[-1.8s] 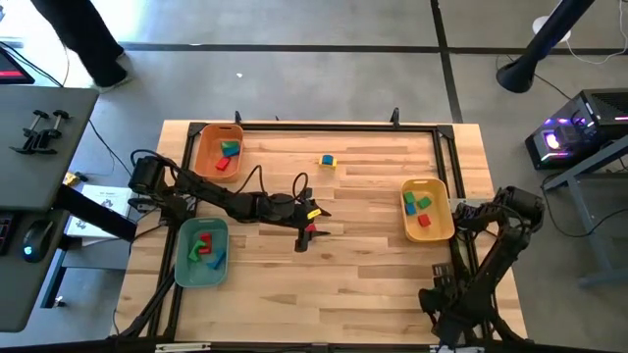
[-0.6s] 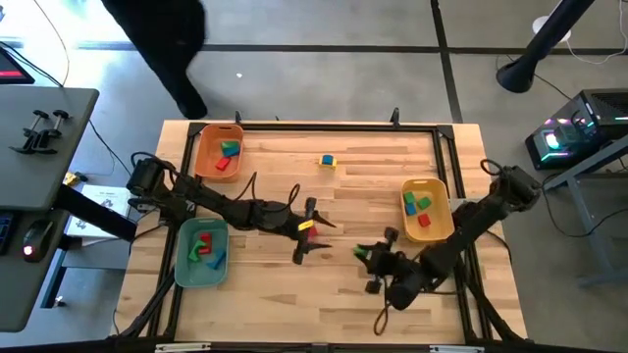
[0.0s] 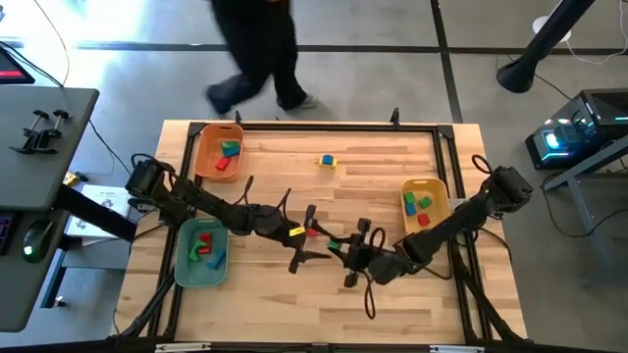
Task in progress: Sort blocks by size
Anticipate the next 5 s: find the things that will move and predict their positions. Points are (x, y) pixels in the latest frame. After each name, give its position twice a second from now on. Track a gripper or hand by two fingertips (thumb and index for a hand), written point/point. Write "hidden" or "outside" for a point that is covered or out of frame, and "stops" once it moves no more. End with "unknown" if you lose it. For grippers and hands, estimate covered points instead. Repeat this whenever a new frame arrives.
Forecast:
robot's left gripper: (338, 240)/(333, 257) (337, 245)/(335, 254) (336, 249)/(336, 250) (334, 248)/(334, 249) (317, 218)/(317, 219) (246, 146)/(247, 147) (225, 140)/(227, 141) (220, 135)/(230, 140) (273, 163)/(278, 172) (291, 191)/(293, 202) (293, 191)/(295, 202)
robot's right gripper: (329, 246)/(330, 239) (321, 245)/(322, 238) (319, 246)/(320, 239) (319, 248)/(321, 235) (336, 243)/(341, 228) (338, 245)/(342, 230) (338, 245)/(343, 230) (339, 244)/(344, 229) (335, 242)/(339, 227) (319, 240)/(320, 226) (308, 241)/(306, 227)

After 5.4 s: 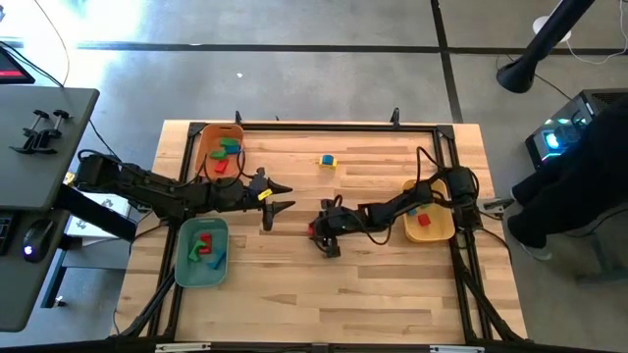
red cube: (312, 230) (328, 234) (348, 239) hidden hidden hidden hidden hidden hidden hidden hidden
robot's left gripper: (293, 190)/(295, 201) (293, 191)/(295, 202) (293, 191)/(295, 202) (293, 191)/(295, 202) (293, 190)/(295, 201) (293, 190)/(295, 201) (298, 174)/(302, 184) (324, 158)/(325, 171) (325, 151)/(325, 167) stops
robot's right gripper: (311, 238)/(310, 226) (314, 243)/(313, 233) (360, 239)/(361, 228) (413, 213)/(421, 208) (417, 208)/(430, 202) (404, 197)/(417, 190) (350, 203)/(358, 190) (345, 217)/(350, 205) (340, 229)/(345, 217) stops

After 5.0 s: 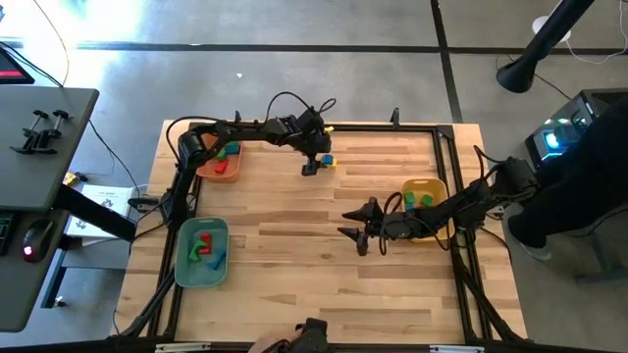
blue cube: (327, 160) (327, 160) (329, 160) (331, 194) (333, 218) (335, 221) (336, 223) (341, 232) hidden hidden hidden
robot's left gripper: (328, 152)/(326, 167) (328, 154)/(327, 164) (328, 153)/(327, 159) (328, 196)/(325, 201) (335, 216)/(332, 222) (336, 221)/(333, 226) (336, 220)/(333, 226) (338, 216)/(333, 225) (328, 201)/(323, 211) (323, 179)/(321, 190) (319, 155)/(319, 165)
robot's right gripper: (338, 228)/(342, 217) (338, 229)/(342, 217) (339, 229)/(343, 216) (331, 230)/(332, 214) (338, 235)/(335, 223) (337, 228)/(336, 218) (336, 225)/(335, 218) (336, 228)/(336, 223) (383, 228)/(385, 223) (426, 208)/(431, 205) (425, 206)/(431, 203)

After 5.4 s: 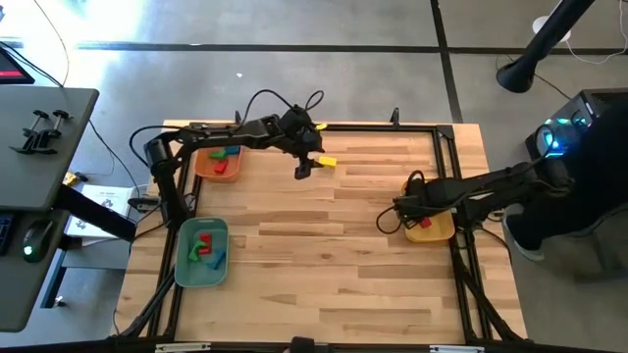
yellow arch block: (328, 162) (328, 162) (328, 162) (328, 161) (327, 160) (324, 155) (329, 144) (268, 210) (223, 237) (210, 239) (212, 239)
robot's left gripper: (323, 152)/(323, 165) (319, 153)/(318, 167) (324, 154)/(322, 169) (324, 155)/(323, 165) (321, 155)/(321, 163) (320, 155)/(320, 160) (322, 141)/(322, 146) (275, 202)/(277, 208) (200, 246)/(203, 250) (201, 239)/(205, 244) (200, 233)/(209, 247)
robot's right gripper: (418, 210)/(428, 204) (398, 205)/(409, 199) (372, 209)/(381, 199) (372, 209)/(381, 199) (373, 215)/(381, 204) (373, 215)/(381, 205) (373, 213)/(382, 202) (363, 232)/(370, 220) (361, 220)/(370, 210) stops

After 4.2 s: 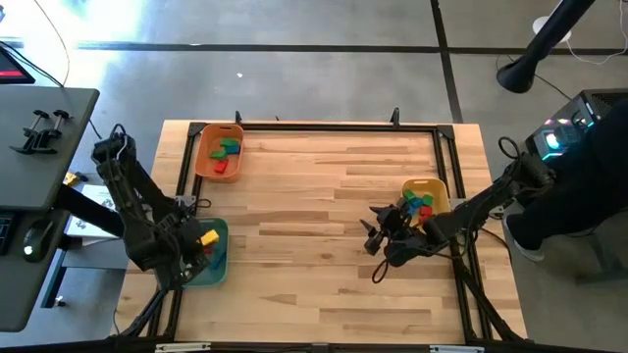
robot's left gripper: (198, 239)/(202, 244) (200, 238)/(206, 245) (220, 229)/(226, 244) (267, 215)/(267, 230) (255, 171)/(256, 181) (240, 182)/(240, 189) (240, 188)/(240, 189) (245, 197)/(245, 197) stops
robot's right gripper: (360, 219)/(369, 208) (360, 220)/(369, 209) (356, 233)/(361, 220) (345, 202)/(345, 197) (381, 197)/(381, 197) (385, 207)/(385, 207) (390, 207)/(390, 207) (389, 211)/(389, 211) (389, 212)/(389, 212) (390, 216)/(390, 216) (396, 205)/(396, 205)

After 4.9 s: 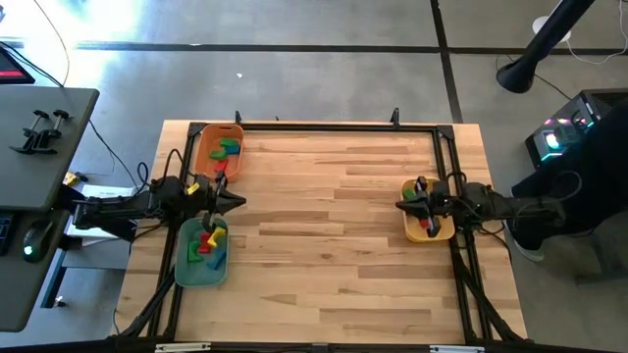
human hand: outside outside outside outside outside outside outside outside (4, 254)/(22, 253) (9, 244)/(27, 230) (11, 242)/(32, 225)

